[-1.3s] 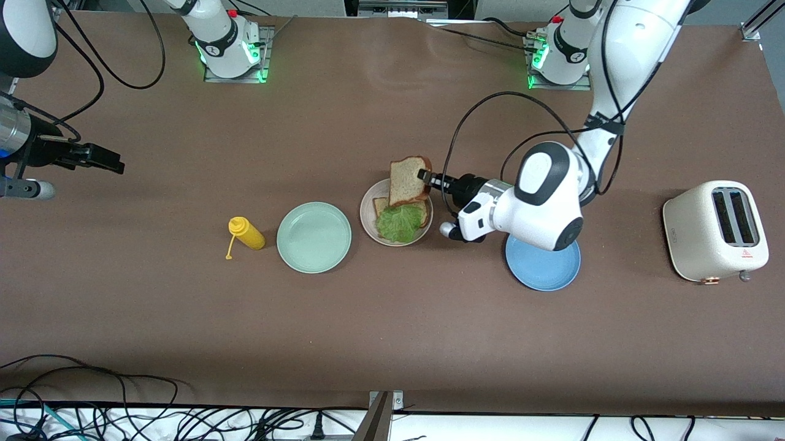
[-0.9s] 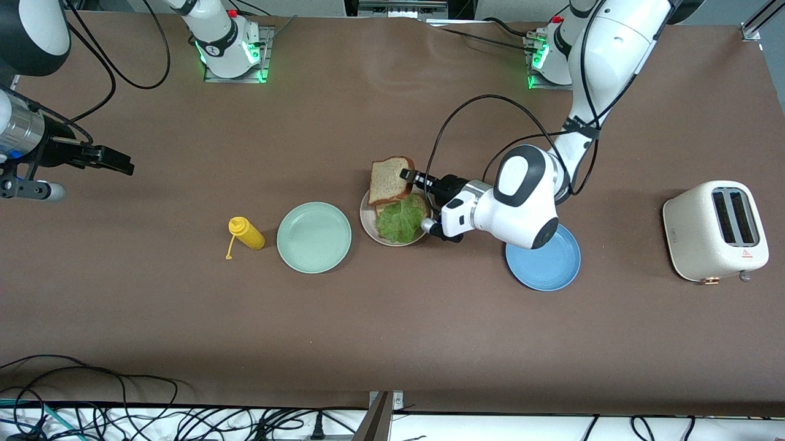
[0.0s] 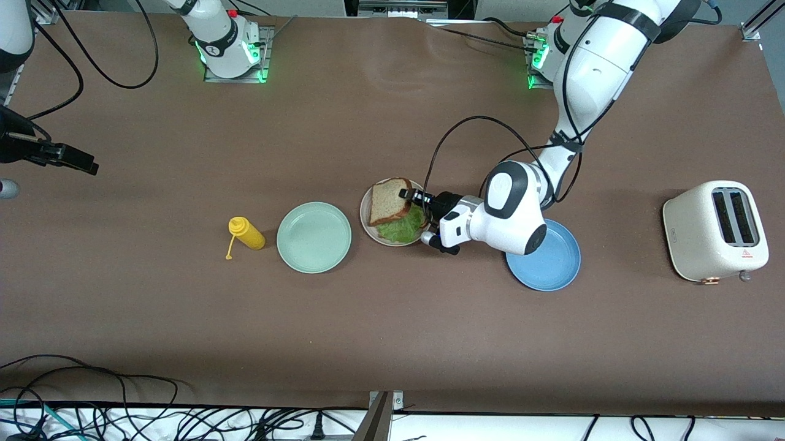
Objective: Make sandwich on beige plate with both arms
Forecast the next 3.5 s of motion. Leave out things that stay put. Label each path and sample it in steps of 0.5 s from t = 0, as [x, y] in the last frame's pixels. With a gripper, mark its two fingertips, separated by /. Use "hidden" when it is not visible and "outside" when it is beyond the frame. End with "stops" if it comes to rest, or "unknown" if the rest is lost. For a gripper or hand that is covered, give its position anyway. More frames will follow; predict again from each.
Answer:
robot's left gripper: [401, 192]/[403, 193] [401, 190]/[408, 194] [426, 213]/[445, 222] [446, 225]/[470, 237] [475, 239]/[508, 250] [535, 225]/[580, 235] [605, 182]/[656, 195] [641, 152]/[691, 165]

